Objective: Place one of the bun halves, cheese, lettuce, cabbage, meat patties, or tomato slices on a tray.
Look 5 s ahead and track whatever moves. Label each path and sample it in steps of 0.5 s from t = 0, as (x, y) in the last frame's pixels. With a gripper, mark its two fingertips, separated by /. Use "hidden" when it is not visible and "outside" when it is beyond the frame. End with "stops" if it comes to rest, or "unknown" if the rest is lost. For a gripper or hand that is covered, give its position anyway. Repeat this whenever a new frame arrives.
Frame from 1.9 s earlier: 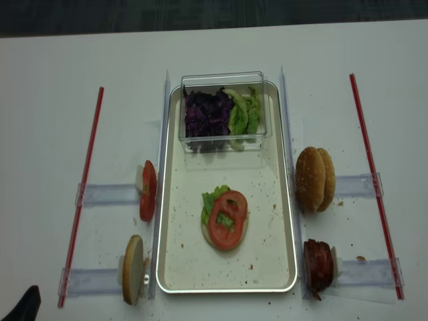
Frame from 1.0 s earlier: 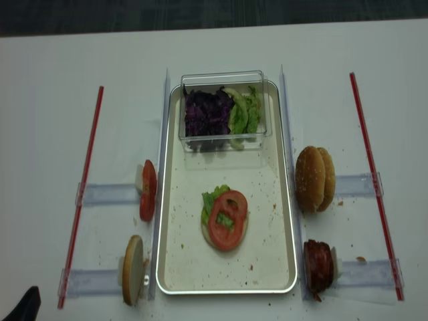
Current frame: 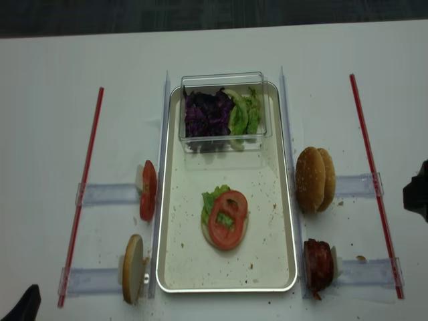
robot's right gripper: outside (420, 214)/outside (416, 221)/outside (410, 216)/outside (394, 224)/outside (355, 242)/(401, 238) (316, 286)/(361, 273) (288, 285)/(332, 274) (275, 283)/(316, 273) (274, 275)/(315, 263) (276, 275)/(315, 265)

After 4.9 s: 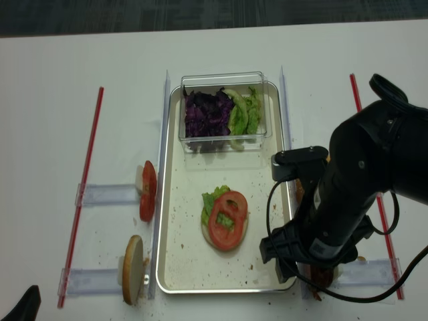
round pink meat slice: (308, 263) (308, 263) (308, 263) (308, 263) (308, 263) (308, 263) (309, 263) (310, 261) (310, 260) (311, 259) (308, 252)
robot's right gripper: (276, 275)/(316, 265) (277, 276)/(315, 266) (277, 281)/(314, 272) (287, 277)/(313, 271) (297, 271)/(315, 267) (303, 269)/(313, 267) (305, 269)/(313, 267) (304, 264)/(313, 262) (304, 264)/(313, 262) (306, 264)/(314, 262) (295, 245)/(304, 243)

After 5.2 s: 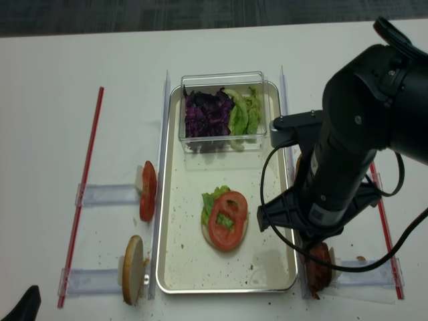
round pink meat slice: (306, 247) (281, 231) (258, 202) (229, 211) (207, 217) (228, 198) (227, 200) (224, 207) (224, 213) stops
robot's right gripper: (295, 244)/(304, 242) (270, 232)/(278, 230) (246, 205)/(254, 204) (206, 215)/(212, 215) (187, 214)/(193, 215) (215, 197)/(220, 199) (212, 201)/(217, 203) (208, 207)/(213, 209) (209, 212)/(214, 214) (210, 212)/(214, 215) (212, 215)/(217, 217)

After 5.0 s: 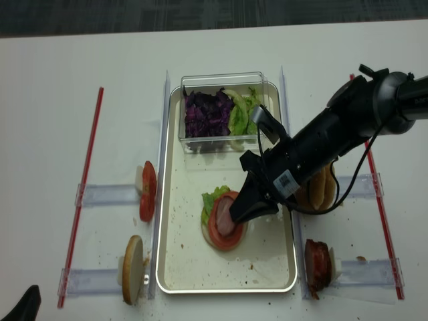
robot's right gripper: (212, 215)/(217, 217) (212, 214)/(217, 217) (211, 213)/(219, 217) (206, 212)/(223, 218) (201, 208)/(222, 216) (201, 197)/(227, 205) (201, 174)/(229, 181) (210, 134)/(242, 137) (243, 108)/(276, 100) (289, 82)/(324, 65) (294, 80)/(331, 64)

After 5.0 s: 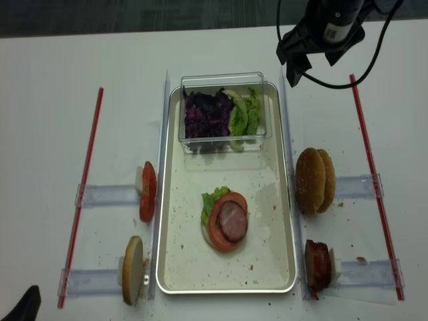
robot's right gripper: (292, 81)/(328, 65) (349, 62)/(389, 52) (389, 54)/outside (386, 48)/(427, 44) (420, 45)/outside outside outside outside outside outside outside

